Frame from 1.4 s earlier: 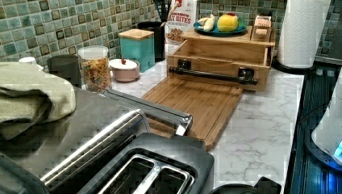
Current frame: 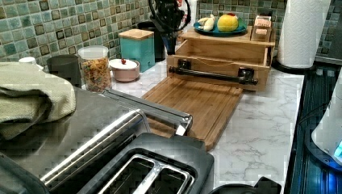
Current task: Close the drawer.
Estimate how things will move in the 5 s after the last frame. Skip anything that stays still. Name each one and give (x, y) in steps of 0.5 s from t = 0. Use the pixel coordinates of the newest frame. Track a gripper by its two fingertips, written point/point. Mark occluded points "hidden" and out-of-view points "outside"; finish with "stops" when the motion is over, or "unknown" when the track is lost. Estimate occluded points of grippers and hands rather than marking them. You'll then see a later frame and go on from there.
wooden drawer with black handle: (221, 63) (221, 63) (221, 63) (221, 63) (221, 63) (221, 63) (221, 62) (222, 60) (226, 54) (228, 48) (229, 47)
black robot gripper: (170, 55)/(173, 54) (173, 64)/(175, 63) (176, 73)/(178, 72) (180, 84)/(183, 83) (196, 95)/(199, 94) (196, 93)/(199, 92) (202, 90)/(204, 89) (207, 86)/(210, 85) (212, 76)/(215, 76) (216, 68)/(218, 67) (215, 66)/(217, 65)

